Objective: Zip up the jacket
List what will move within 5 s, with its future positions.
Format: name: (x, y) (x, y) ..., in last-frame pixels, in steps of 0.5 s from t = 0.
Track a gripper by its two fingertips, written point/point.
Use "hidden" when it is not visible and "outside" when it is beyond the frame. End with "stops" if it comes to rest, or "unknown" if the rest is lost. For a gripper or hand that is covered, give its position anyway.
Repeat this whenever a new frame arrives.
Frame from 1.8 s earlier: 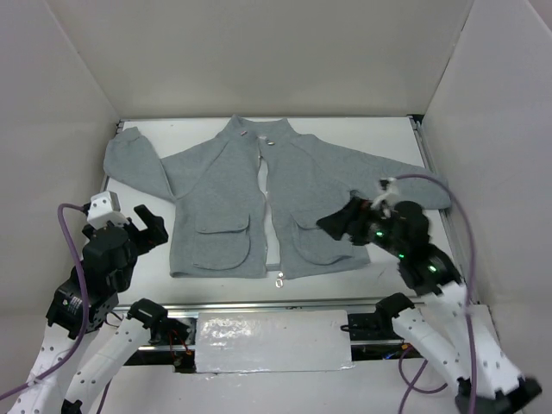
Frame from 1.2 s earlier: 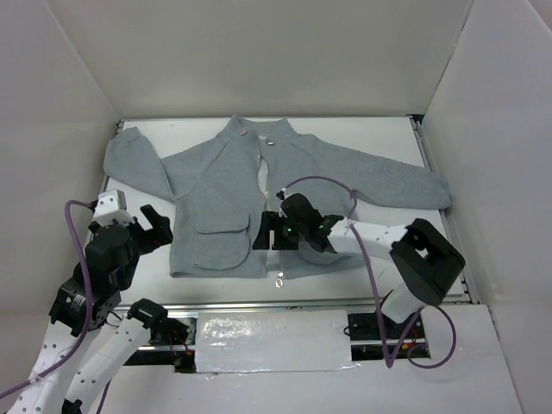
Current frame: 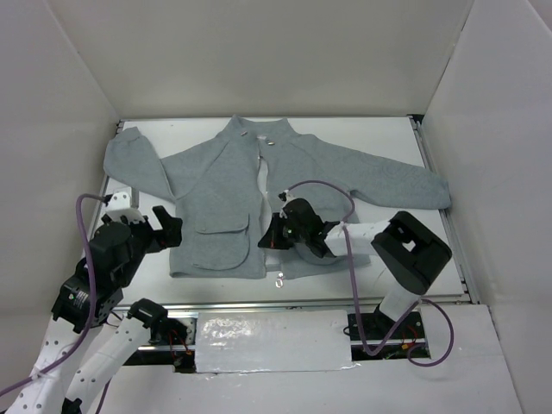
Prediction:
robot's left gripper: (148, 223)/(180, 219) (211, 240)/(230, 246) (229, 259)/(240, 262) (228, 259)/(239, 261) (229, 263)/(238, 264) (234, 265)/(237, 265) (236, 264)/(236, 264) (238, 256)/(238, 256) stops
robot's right gripper: (259, 245)/(259, 245) (244, 234)/(244, 234) (242, 233)/(242, 233) (239, 239)/(239, 239) (239, 238)/(239, 238) (239, 238)/(239, 238) (236, 241)/(243, 242) (240, 259)/(241, 259) stops

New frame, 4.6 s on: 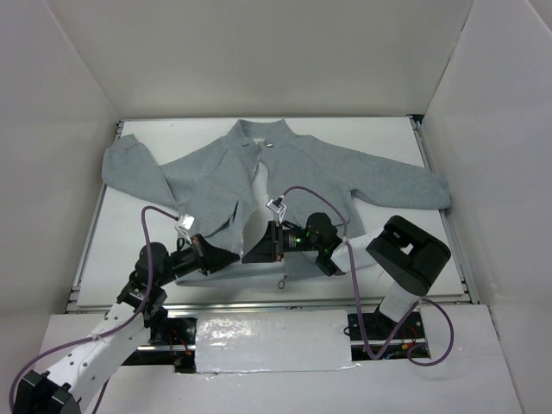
robot's right gripper: (242, 260)/(242, 259) (240, 258)/(241, 258) (240, 258)/(240, 258) (241, 259)/(241, 259) (242, 260)/(242, 260) (242, 260)/(242, 260) (249, 252)/(264, 248) (294, 262)/(307, 261) (293, 273)/(306, 271) (292, 274)/(305, 271) (294, 275)/(300, 274)

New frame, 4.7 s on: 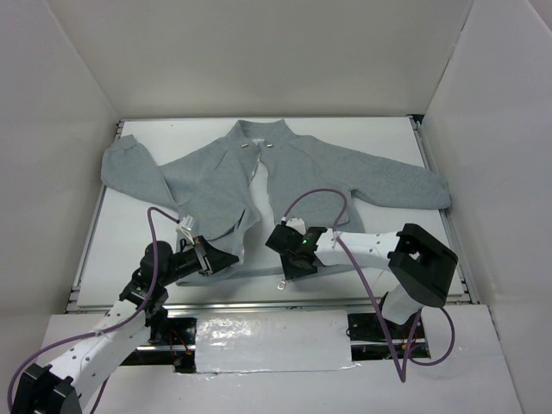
robot's left gripper: (237, 257)/(237, 257) (237, 258)/(237, 258) (238, 254)/(238, 254) (240, 236)/(240, 236) (245, 229)/(246, 229) stops
robot's right gripper: (292, 276)/(304, 273) (296, 275)/(296, 275) (284, 263)/(284, 263) (276, 257)/(276, 257) (268, 243)/(268, 243) (265, 240)/(265, 240) stops

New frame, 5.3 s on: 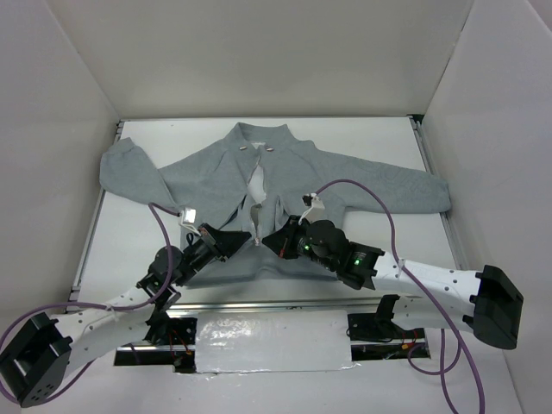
robot's left gripper: (248, 232)/(249, 232) (246, 230)/(246, 230) (246, 230)/(246, 230) (246, 230)/(246, 230) (247, 229)/(247, 229) (247, 231)/(247, 231) (247, 231)/(247, 231) (246, 231)/(246, 231) (252, 237)/(253, 237) (255, 242)/(256, 243) (251, 251)/(252, 251)

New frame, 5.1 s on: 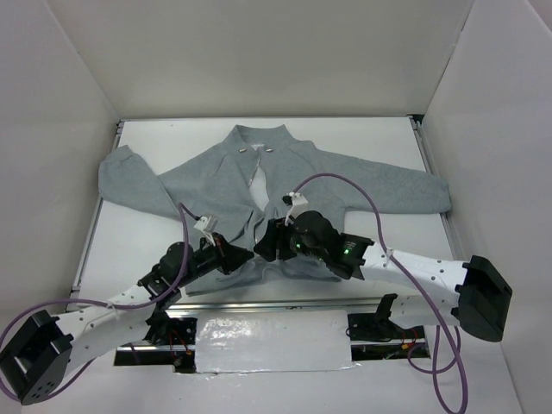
robot's right gripper: (255, 247)/(269, 243) (258, 261)/(266, 255) (262, 285)/(270, 279) (257, 273)/(267, 266) (257, 274)/(267, 267) (258, 270)/(262, 267) (260, 267)/(260, 267) (261, 268)/(261, 268) (261, 261)/(261, 261) (259, 262)/(259, 262) (270, 253)/(270, 253)

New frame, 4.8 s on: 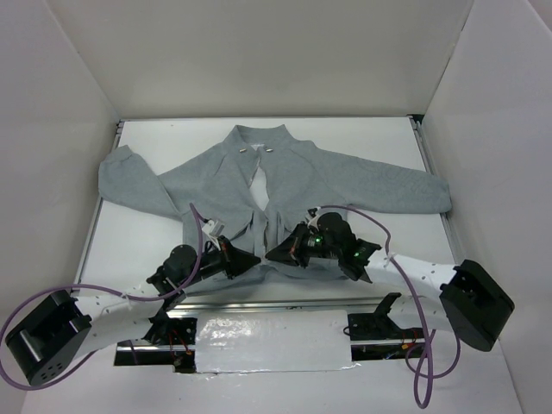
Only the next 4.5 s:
gray zip-up jacket: (267, 207) (267, 207) (267, 207) (267, 207) (268, 205) (273, 201) (276, 198) (273, 201) stops
robot's left gripper: (259, 257)/(259, 258) (262, 261)/(262, 261) (262, 263)/(262, 264) (258, 262)/(258, 262) (259, 271)/(260, 271) (259, 272)/(259, 273) (258, 272)/(258, 272) (248, 272)/(267, 277) (211, 228)/(240, 222) (117, 201)/(149, 181)
robot's right gripper: (267, 255)/(267, 255) (268, 248)/(268, 248) (269, 229)/(269, 229) (259, 198)/(259, 198) (265, 156)/(265, 156) (271, 116)/(271, 116) (277, 105)/(277, 105) (283, 85)/(289, 99) (284, 96)/(305, 105) (356, 198)/(383, 198)

